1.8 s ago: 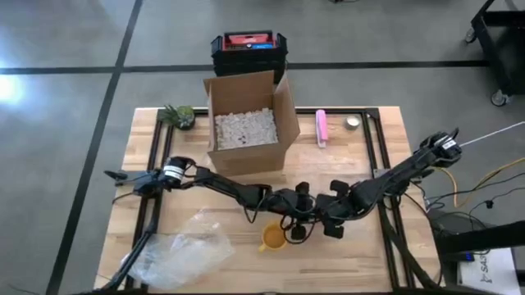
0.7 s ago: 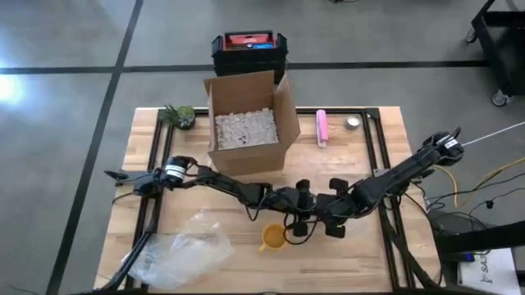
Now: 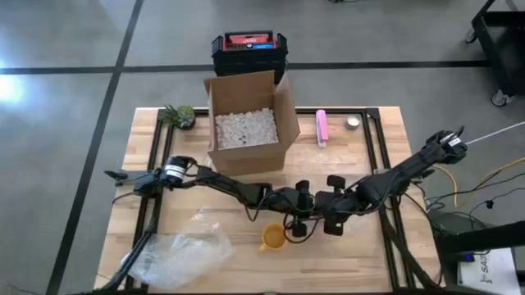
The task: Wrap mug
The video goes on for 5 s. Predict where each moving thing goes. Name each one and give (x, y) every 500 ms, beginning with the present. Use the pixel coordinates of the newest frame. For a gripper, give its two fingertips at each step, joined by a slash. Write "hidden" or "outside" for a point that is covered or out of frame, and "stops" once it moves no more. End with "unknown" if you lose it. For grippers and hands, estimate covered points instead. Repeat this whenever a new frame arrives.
right gripper: (320, 206)/(320, 210) (323, 209)/(323, 213) (326, 207)/(326, 211) (325, 206)/(325, 210) (323, 204)/(323, 208) (323, 209)/(323, 213) (326, 206)/(326, 211) (324, 208)/(324, 213) (328, 209)/(328, 213) (333, 207)/(333, 212) (328, 210)/(328, 214)

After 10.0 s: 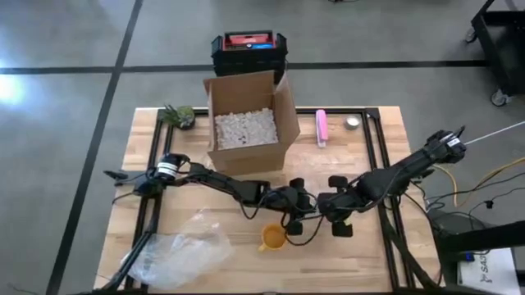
clear bubble wrap sheet: (324, 206) (324, 206) (324, 206) (323, 205) (322, 204) (320, 201) (319, 199) stops
left gripper: (316, 208)/(315, 212) (316, 208)/(315, 212) (316, 208)/(315, 212) (317, 213)/(317, 217) (318, 217)/(317, 220) (317, 218)/(317, 222) (317, 220)/(316, 224) (310, 205)/(310, 209) (302, 176)/(304, 187) (298, 175)/(300, 189) (297, 183)/(298, 189)
right gripper: (323, 206)/(323, 210) (328, 213)/(328, 217) (326, 215)/(326, 219) stops

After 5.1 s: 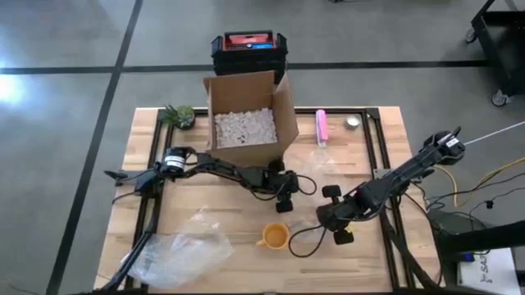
clear bubble wrap sheet: (318, 197) (320, 197) (322, 197) (324, 200) (324, 203) (324, 205) (324, 207) stops
left gripper: (297, 184)/(298, 188) (302, 182)/(303, 186) (306, 180)/(307, 184) (317, 199)/(316, 203) (322, 211)/(321, 215) (322, 214)/(322, 217) (322, 214)/(321, 217) (322, 213)/(321, 217) (306, 206)/(304, 213) (321, 214)/(320, 218) (324, 217)/(323, 221)
right gripper: (323, 216)/(324, 220) (322, 215)/(323, 219) (347, 217)/(346, 222) (341, 220)/(340, 226) (341, 218)/(340, 225) (337, 205)/(336, 212) (328, 194)/(327, 200) (322, 211)/(322, 216) (323, 211)/(323, 216) (323, 211)/(323, 216) (331, 204)/(331, 209)

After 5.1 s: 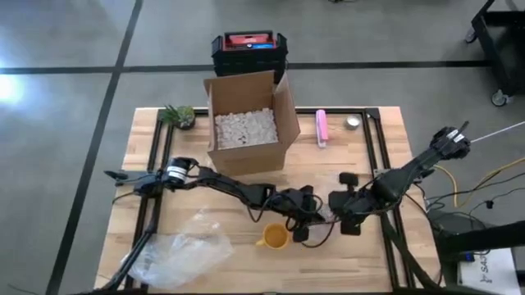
clear bubble wrap sheet: (323, 209) (323, 211) (322, 217) (322, 219) (323, 219) (323, 219) (323, 219) (324, 221) stops
right gripper: (332, 202)/(332, 207) (333, 175)/(332, 180) (327, 206)/(327, 211) (322, 213)/(322, 217) (323, 214)/(323, 218) (326, 213)/(326, 217) (324, 211)/(324, 215) (325, 210)/(325, 214) (337, 195)/(335, 200) (337, 197)/(335, 202) (334, 203)/(332, 208)

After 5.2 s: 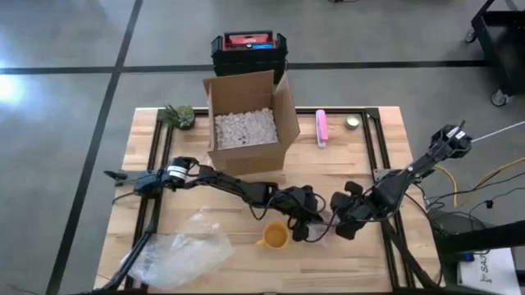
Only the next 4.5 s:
pink mug: (331, 220) hidden (328, 225) (328, 225) (327, 224) (323, 224) (317, 226) stops
clear bubble wrap sheet: (324, 224) (323, 225) (324, 227) (324, 228) (323, 228) (319, 228) (315, 230) stops
left gripper: (324, 219)/(323, 222) (322, 217)/(321, 221) (322, 219)/(321, 222) (322, 221)/(321, 224) (321, 221)/(320, 225) (315, 211)/(315, 216) (309, 201)/(309, 207) (310, 206)/(310, 213) (315, 216)/(313, 222) (316, 218)/(314, 223)
right gripper: (333, 206)/(331, 211) (324, 209)/(322, 214) (337, 210)/(336, 216) (335, 219)/(334, 225) (331, 218)/(330, 223) (322, 214)/(322, 218) (312, 216)/(313, 219) stops

